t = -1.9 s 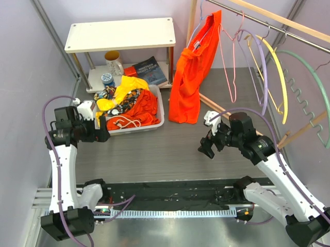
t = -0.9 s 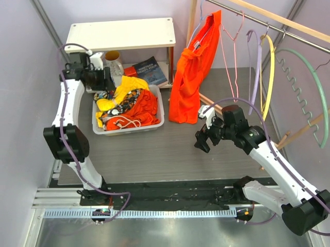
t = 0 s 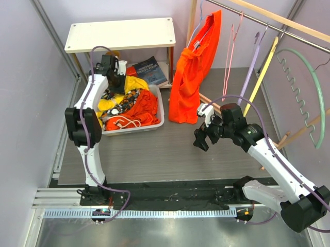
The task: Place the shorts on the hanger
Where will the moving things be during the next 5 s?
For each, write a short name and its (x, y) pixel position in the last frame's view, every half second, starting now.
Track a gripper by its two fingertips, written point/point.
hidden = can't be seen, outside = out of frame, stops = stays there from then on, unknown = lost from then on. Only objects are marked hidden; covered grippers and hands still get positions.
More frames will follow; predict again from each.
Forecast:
yellow shorts: (122, 95) (122, 95) (122, 95) (122, 95) (122, 91) (121, 87) (118, 82) (115, 76) (111, 65) (102, 54) (103, 97)
robot's left gripper: (123, 94)/(124, 94) (119, 78)/(119, 78) (115, 82)/(126, 84) (118, 93)/(128, 95) (121, 87)/(121, 87) (116, 73)/(117, 73) (111, 60)/(111, 60) (103, 49)/(103, 49) (94, 36)/(94, 36) (63, 14)/(64, 14) (72, 46)/(73, 46)
robot's right gripper: (194, 144)/(204, 130) (194, 142)/(203, 128) (193, 141)/(203, 127) (193, 141)/(203, 127) (193, 140)/(203, 126) (193, 139)/(203, 125) (192, 138)/(203, 124) (185, 140)/(194, 126) (163, 133)/(169, 120) (144, 114)/(152, 107) (143, 106)/(154, 97)

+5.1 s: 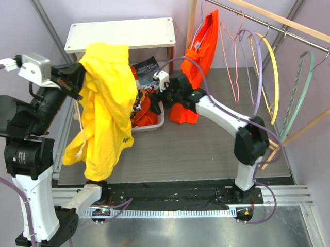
yellow shorts: (104, 111) (140, 135) (146, 149) (148, 152) (152, 151) (159, 150) (159, 149) (158, 130) (157, 114) (148, 124) (140, 129)
robot's left gripper: (88, 58)/(88, 58) (125, 103)/(126, 103) (143, 136)/(143, 137) (143, 136)/(143, 136) (122, 122)/(130, 137) (125, 128)/(124, 148) (135, 137)/(133, 146) (121, 108)/(121, 109) (100, 97)/(101, 98) (85, 104)/(86, 105) (94, 94)/(94, 94)
robot's right gripper: (150, 110)/(161, 100) (172, 127)/(182, 112) (169, 136)/(177, 123) (160, 140)/(165, 136) (179, 138)/(180, 138) (185, 136)/(186, 136) (186, 135)/(187, 134) (188, 107)/(188, 106) (192, 76)/(192, 75) (180, 81)/(180, 80) (163, 81)/(164, 81)

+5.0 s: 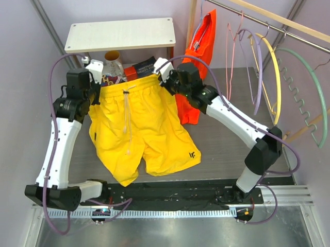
yellow shorts: (139, 130) (146, 145) (151, 155) (152, 150) stops
pink wire hanger: (231, 57) (231, 57) (230, 57) (230, 57) (230, 57) (230, 57) (230, 57) (230, 57) (230, 57) (230, 56) (227, 51)
robot's left gripper: (94, 94)/(94, 94) (113, 137)/(113, 138) (127, 156)/(127, 157) (124, 139)/(124, 139) (124, 152)/(127, 165) (129, 149)/(131, 165) (133, 113)/(143, 134) (130, 94)/(147, 110) (136, 93)/(152, 108) (136, 95)/(151, 110) (137, 96)/(152, 112)
robot's right gripper: (163, 81)/(164, 81) (178, 122)/(179, 122) (187, 143)/(187, 142) (188, 125)/(188, 124) (195, 156)/(191, 146) (200, 160)/(193, 147) (181, 136)/(183, 112) (202, 79)/(221, 70) (226, 59)/(241, 61) (226, 63)/(238, 65) (223, 62)/(223, 62)

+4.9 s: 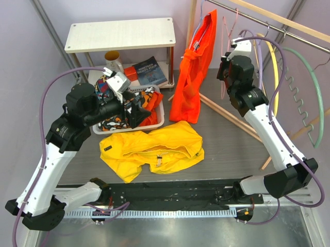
pink wire hanger: (226, 52) (228, 49) (225, 62) (209, 108) (186, 128) (179, 143) (179, 141) (179, 144) (173, 148) (164, 145) (158, 144)
robot's left gripper: (137, 96)/(152, 112) (138, 96)/(152, 111) (137, 104)/(151, 118) (129, 108)/(143, 125) (115, 122)/(129, 138) (117, 145)/(123, 157) (121, 145)/(124, 154) (123, 144)/(126, 153) (126, 145)/(126, 145) (126, 141)/(126, 141) (127, 139)/(127, 139)
robot's right gripper: (223, 64)/(223, 64) (225, 59)/(225, 59) (225, 76)/(225, 76) (221, 120)/(221, 120) (197, 139)/(197, 139) (191, 143)/(191, 142) (191, 140)/(191, 140) (191, 144)/(191, 144) (191, 148)/(191, 147) (181, 142)/(181, 142) (168, 140)/(168, 140)

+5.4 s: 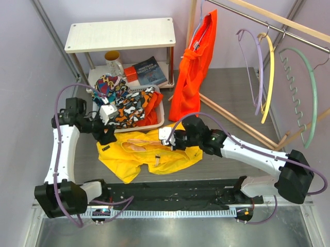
yellow shorts: (149, 151) (146, 152) (143, 153) (143, 152) (142, 152) (143, 152) (143, 151) (144, 151) (144, 152) (149, 154) (161, 156)
pink wire hanger: (153, 144) (151, 139) (150, 133) (150, 126) (149, 125) (149, 128) (148, 133) (150, 134) (151, 134) (154, 135) (161, 133)
robot's left gripper: (111, 129)/(117, 140) (121, 135)/(122, 152) (128, 142)/(128, 143) (127, 142)/(127, 143) (127, 141)/(127, 142) (122, 144)/(123, 145) (120, 148)/(120, 148) (122, 148)/(122, 148) (124, 143)/(124, 144) (126, 138)/(126, 139) (133, 136)/(133, 137)
robot's right gripper: (165, 144)/(165, 144) (163, 142)/(163, 142) (168, 147)/(171, 131) (180, 147)/(184, 138) (178, 146)/(184, 139) (193, 133)/(193, 133) (192, 128)/(192, 128) (193, 127)/(193, 127) (189, 132)/(197, 122) (177, 134)/(179, 119) (164, 135)/(163, 122)

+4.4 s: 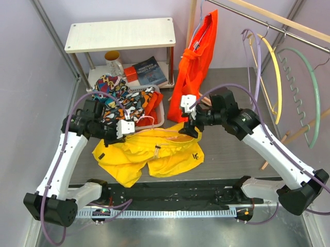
yellow shorts: (148, 153) (161, 156) (166, 156) (176, 153) (193, 148) (210, 139) (217, 119) (219, 106) (218, 96) (220, 84) (221, 78)
pink wire hanger: (153, 135) (160, 133) (165, 132) (180, 129) (203, 121) (227, 108) (235, 77) (235, 60) (233, 51) (233, 43) (234, 39)
robot's left gripper: (125, 140)/(125, 141) (133, 136)/(133, 137) (134, 137)/(134, 140) (131, 127)/(134, 143) (136, 113)/(141, 130) (138, 112)/(143, 128) (137, 115)/(142, 131) (138, 115)/(143, 131) (139, 117)/(144, 134) stops
robot's right gripper: (179, 132)/(181, 117) (166, 133)/(166, 119) (164, 130)/(164, 129) (180, 127)/(180, 126) (213, 122)/(213, 121) (231, 107)/(231, 107) (234, 76)/(234, 76) (243, 63)/(243, 63) (226, 53)/(226, 53) (238, 44)/(238, 44) (234, 40)/(234, 40)

